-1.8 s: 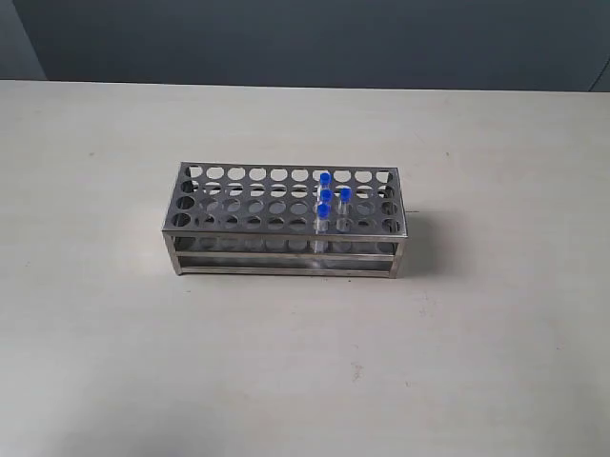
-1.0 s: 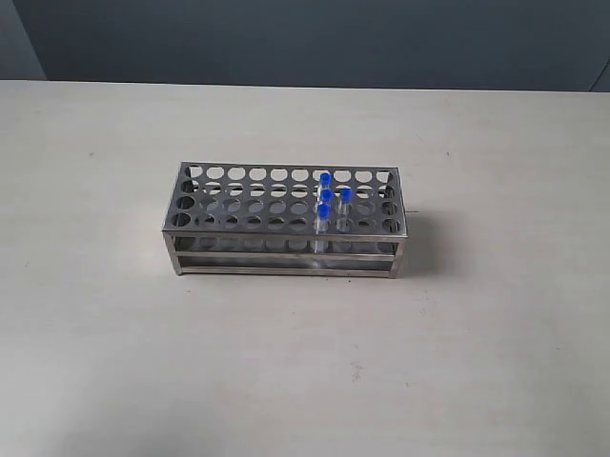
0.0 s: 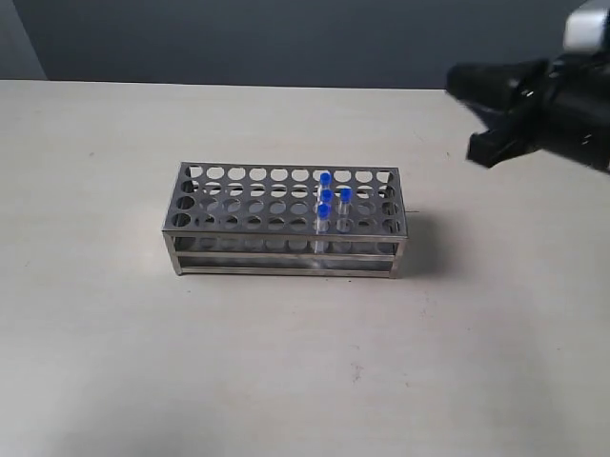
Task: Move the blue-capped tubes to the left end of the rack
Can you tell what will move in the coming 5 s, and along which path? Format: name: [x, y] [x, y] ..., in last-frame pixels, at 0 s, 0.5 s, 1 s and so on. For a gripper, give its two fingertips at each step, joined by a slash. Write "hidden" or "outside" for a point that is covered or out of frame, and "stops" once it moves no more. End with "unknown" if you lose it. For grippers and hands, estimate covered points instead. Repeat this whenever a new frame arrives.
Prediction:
blue-capped clear tube: [343, 219] [343, 219] [343, 219] [343, 219] [343, 219] [344, 219] [344, 218] [344, 217] [348, 133] [227, 88] [199, 130]
robot's right gripper: [441, 85]/[441, 85] [348, 168]/[373, 138] [339, 194]/[362, 161] [337, 198]/[363, 169] [331, 201]/[357, 171] [333, 206]/[359, 177] [321, 218]/[344, 192] [333, 210]/[340, 202] [341, 123]/[350, 113] [216, 72]/[225, 60] [182, 122]/[190, 111]

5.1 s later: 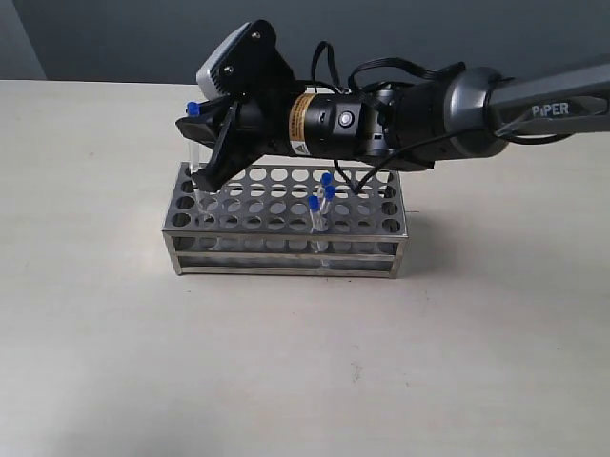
blue-capped clear tube: [193, 139] [195, 147] [196, 158] [198, 168] [199, 175] stops
blue-capped clear tube: [319, 232] [319, 232] [319, 232] [319, 232] [319, 232] [319, 232] [319, 232] [319, 232] [319, 232] [312, 204] [300, 158]
robot's right gripper: [182, 126]/[191, 116] [185, 132]/[193, 123] [184, 148]/[192, 139] [183, 159]/[199, 141] [222, 35]/[246, 17] [318, 168]/[339, 152] [306, 232]/[331, 211] [306, 211]/[333, 192] [303, 220]/[318, 209] [310, 209]/[319, 202] [290, 137]/[300, 128]

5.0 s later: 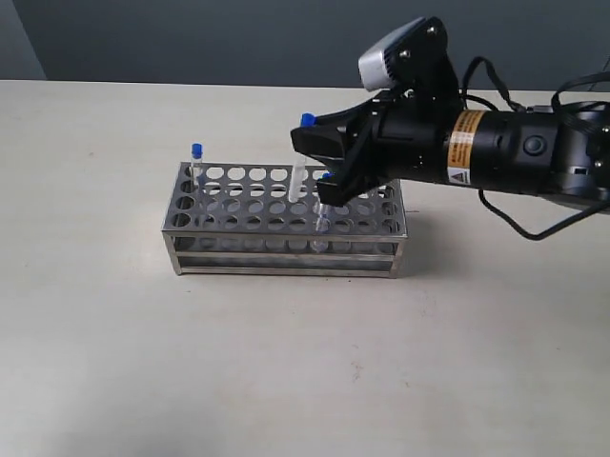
blue-capped clear tube: [300, 158] [193, 152] [188, 152] [189, 169] [188, 179] [188, 189] stops
robot's right gripper: [290, 137]/[300, 128] [180, 133]/[190, 123] [176, 135]/[185, 125] [178, 151]/[186, 142] [175, 162]/[191, 144] [256, 70]/[280, 49] [318, 70]/[341, 56] [376, 179]/[405, 168] [309, 191]/[345, 174] [307, 197]/[338, 182] [319, 196]/[330, 190]

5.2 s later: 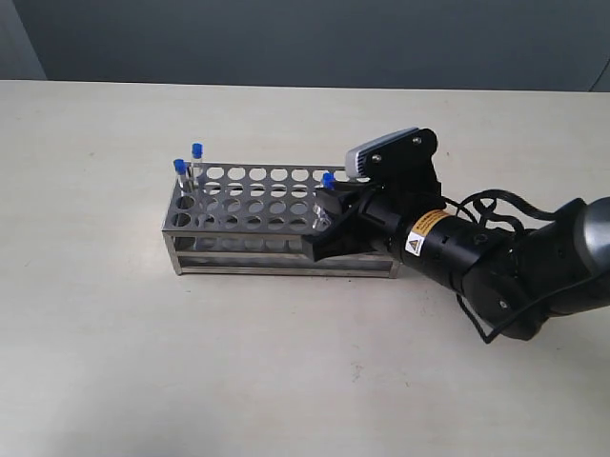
blue-capped clear tube: [322, 217] [324, 209] [282, 188] [238, 166] [196, 152] [181, 176] [184, 185] [185, 205] [185, 214] stops
robot's right gripper: [320, 196]/[331, 190] [324, 186]/[336, 181] [322, 140]/[335, 133] [265, 85]/[278, 76] [193, 125]/[204, 117] [163, 146]/[173, 136] [169, 178]/[178, 168] [167, 153]/[188, 134] [305, 82]/[326, 72] [305, 142]/[336, 126] [306, 185]/[335, 171]

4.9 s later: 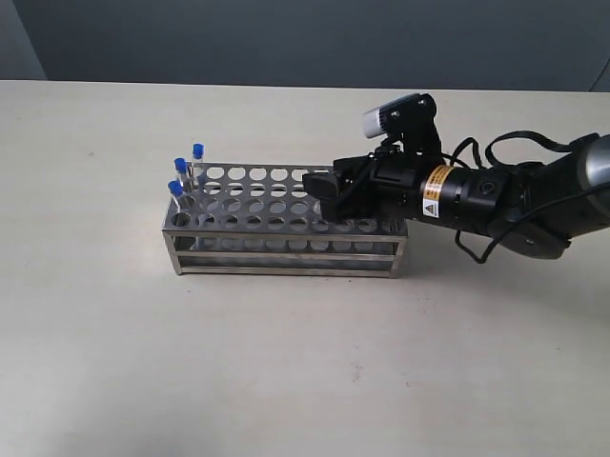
blue-capped clear tube: [322, 204] [325, 200] [298, 155] [227, 135] [186, 175] [184, 183] [184, 191] [187, 228] stops
robot's right gripper: [305, 183]/[335, 168] [315, 184]/[325, 180] [306, 112]/[316, 106] [189, 109]/[200, 98] [159, 141]/[169, 131] [156, 160]/[166, 150] [165, 172]/[174, 162] [165, 177]/[182, 160] outside outside outside

